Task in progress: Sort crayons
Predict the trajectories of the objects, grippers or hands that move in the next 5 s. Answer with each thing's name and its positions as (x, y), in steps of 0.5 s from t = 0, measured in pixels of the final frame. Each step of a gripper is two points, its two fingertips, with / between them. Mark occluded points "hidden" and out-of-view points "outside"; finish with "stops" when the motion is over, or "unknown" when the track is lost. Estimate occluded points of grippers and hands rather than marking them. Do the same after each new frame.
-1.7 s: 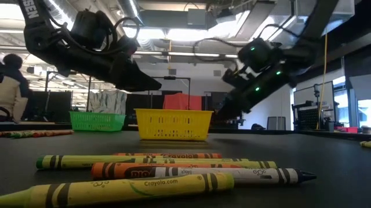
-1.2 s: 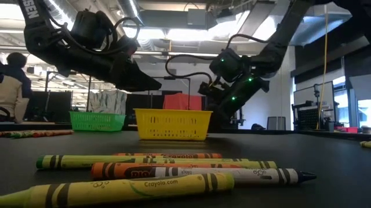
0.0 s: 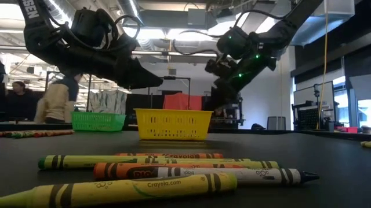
orange crayon: hidden hidden (175, 81) (164, 82) (146, 84) hidden hidden hidden hidden hidden hidden
left gripper: (160, 85)/(163, 81) (162, 81)/(165, 78) (165, 77)/(166, 74) (157, 77)/(158, 75) (141, 81)/(143, 79) (111, 95)/(122, 80) (108, 101)/(120, 84) (136, 90)/(139, 87) (159, 87)/(164, 81) (168, 95)/(180, 88) (169, 97)/(181, 92)
right gripper: (205, 112)/(203, 110) (193, 100)/(192, 98) (182, 88)/(180, 86) (184, 85)/(183, 82) (197, 87)/(195, 84) (206, 96)/(203, 92) (206, 96)/(204, 94) (206, 94)/(204, 91) (267, 96)/(265, 93) (343, 101)/(340, 99) outside

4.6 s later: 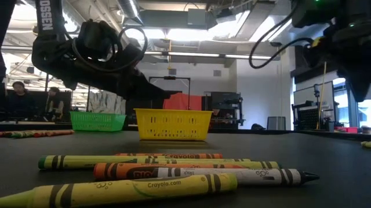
left gripper: (168, 98)/(181, 92) (169, 97)/(181, 92) (169, 97)/(181, 92) (169, 97)/(181, 92) (169, 97)/(181, 92) (169, 97)/(181, 92) (169, 97)/(182, 92) (169, 96)/(182, 92) (169, 91)/(174, 91) (168, 82)/(169, 83) (167, 72)/(169, 70)

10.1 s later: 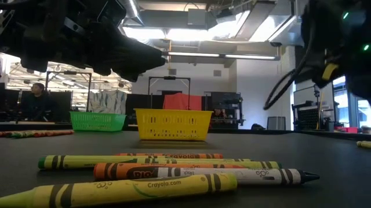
gray crayon: hidden hidden hidden hidden (349, 124) (291, 117) (234, 111) (188, 105) hidden hidden hidden
yellow crayon: (365, 144) (365, 144) (361, 145) (357, 145) (354, 145) stops
left gripper: (165, 62)/(168, 54) (164, 63)/(167, 55) (164, 62)/(167, 55) (164, 62)/(167, 55) (163, 61)/(167, 54) (162, 68)/(165, 62) (161, 74)/(163, 70) (160, 79)/(161, 76) stops
right gripper: outside outside outside outside (336, 124)/(332, 122) (282, 116)/(279, 113) (229, 107)/(226, 104) (199, 101)/(197, 97) (263, 101)/(260, 98) (338, 115)/(333, 112) (370, 138)/(367, 134)

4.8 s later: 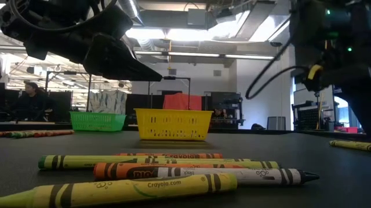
left gripper: (160, 80)/(162, 77) (161, 80)/(162, 76) (161, 79)/(163, 75) (161, 78)/(163, 75) (162, 76)/(164, 72) (163, 74)/(165, 70) (164, 72)/(166, 68) (164, 70)/(166, 66) (164, 70)/(166, 66) (163, 73)/(165, 70) (163, 74)/(165, 70)
right gripper: (370, 133)/(364, 129) (370, 144)/(370, 140) (370, 144)/(370, 141) (362, 121)/(360, 119) outside outside outside outside outside outside outside

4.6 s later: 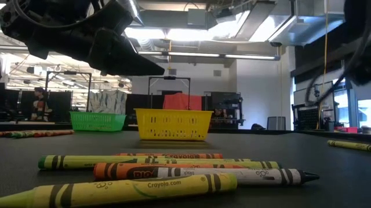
gray crayon: hidden hidden hidden hidden (339, 96) (234, 57) (203, 71) (187, 98) hidden hidden hidden
left gripper: (163, 74)/(165, 70) (163, 74)/(165, 70) (163, 74)/(165, 70) (163, 75)/(165, 70) (162, 72)/(164, 69) (150, 60)/(151, 56) (148, 64)/(150, 61) (147, 66)/(150, 63) stops
right gripper: outside outside outside outside (328, 94)/(323, 91) (229, 52)/(226, 47) (199, 66)/(196, 61) (184, 96)/(181, 92) (199, 88)/(194, 83) (292, 92)/(289, 90) (369, 135)/(361, 131)

